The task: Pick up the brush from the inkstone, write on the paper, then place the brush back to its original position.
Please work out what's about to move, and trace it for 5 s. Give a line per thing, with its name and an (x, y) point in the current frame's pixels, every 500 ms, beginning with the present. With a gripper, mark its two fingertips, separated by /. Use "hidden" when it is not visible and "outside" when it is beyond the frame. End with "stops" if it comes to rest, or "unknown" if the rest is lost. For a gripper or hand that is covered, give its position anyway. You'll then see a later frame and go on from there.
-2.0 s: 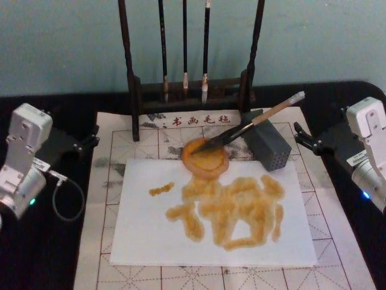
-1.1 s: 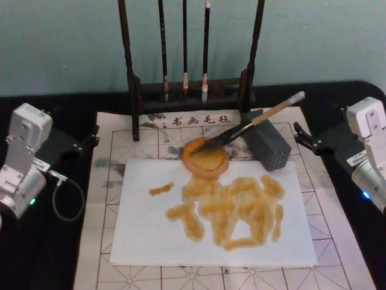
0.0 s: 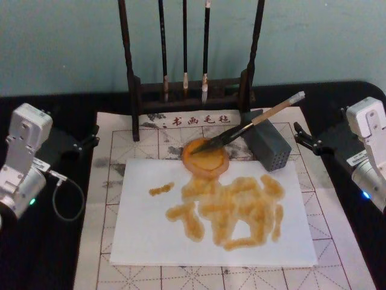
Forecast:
robot's right gripper: (297, 123)/(332, 103) (297, 123)/(332, 103) (297, 123)/(332, 103) (292, 120)/(325, 109) (284, 111)/(309, 115) (280, 101)/(299, 116) (273, 96)/(291, 113) (268, 92)/(285, 110) (267, 89)/(284, 108) (268, 89)/(284, 107) (270, 92)/(281, 104)

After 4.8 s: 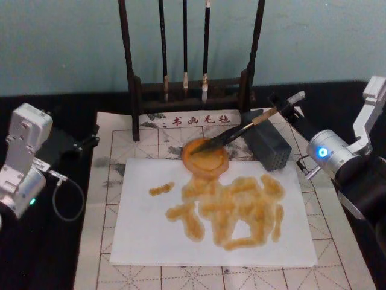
large wooden-handled calligraphy brush: (245, 127) (244, 126) (244, 126) (244, 122) (243, 114) (241, 111) (244, 108) (249, 105) (251, 102) (238, 104) (226, 106)
robot's right gripper: (269, 91)/(282, 105) (273, 95)/(279, 102) (275, 97)/(278, 101) (274, 93)/(277, 96) (269, 79)/(273, 82) (261, 76)/(265, 78) (265, 73)/(270, 75) (271, 68)/(275, 70) (276, 64)/(281, 65) (278, 56)/(284, 56) (252, 61)/(257, 60)

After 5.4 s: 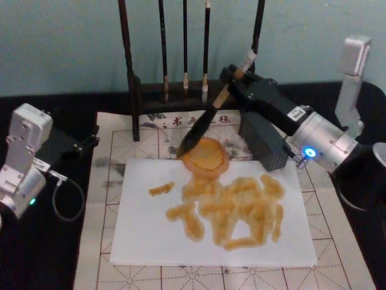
large wooden-handled calligraphy brush: (215, 107) (202, 114) (192, 121) (184, 128) (183, 133) (187, 138) (194, 143) (198, 148) (208, 138) (221, 117) (235, 97)
robot's right gripper: (225, 69)/(230, 67) (208, 80)/(213, 77) (196, 86)/(201, 83) (189, 93)/(194, 90) (187, 96)/(192, 93) (191, 104)/(196, 100) (199, 109)/(204, 105) (203, 114)/(208, 110) (205, 114)/(209, 110) (210, 100)/(215, 96) (249, 58)/(254, 56)

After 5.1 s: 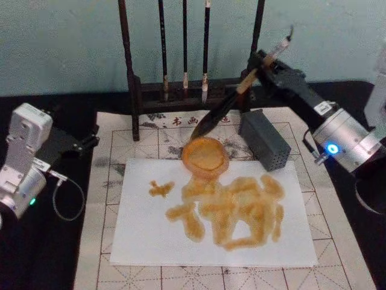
large wooden-handled calligraphy brush: (238, 93) (253, 92) (259, 98) (254, 109) (249, 113) (245, 114) (244, 117) (243, 119) (242, 120) (242, 121) (243, 123)
robot's right gripper: (256, 53)/(261, 52) (285, 45)/(289, 46) (285, 62)/(289, 63) (279, 76)/(283, 79) (274, 77)/(278, 80) (270, 82)/(273, 85) (268, 86)/(271, 89) (268, 87)/(271, 90) (268, 87)/(272, 90) (265, 84)/(273, 91) (261, 80)/(277, 95)

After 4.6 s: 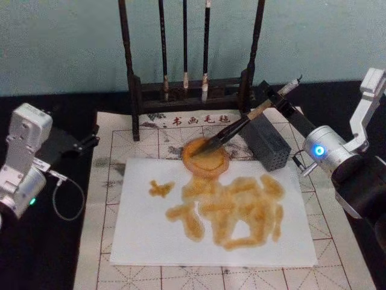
robot's right gripper: (264, 83)/(274, 92) (261, 80)/(278, 95) (261, 80)/(278, 96) (265, 83)/(281, 99) (267, 88)/(284, 105) (274, 98)/(290, 115) (281, 102)/(297, 119) (265, 113)/(291, 116) (250, 131)/(283, 119) (247, 139)/(279, 124) (247, 139)/(279, 124)

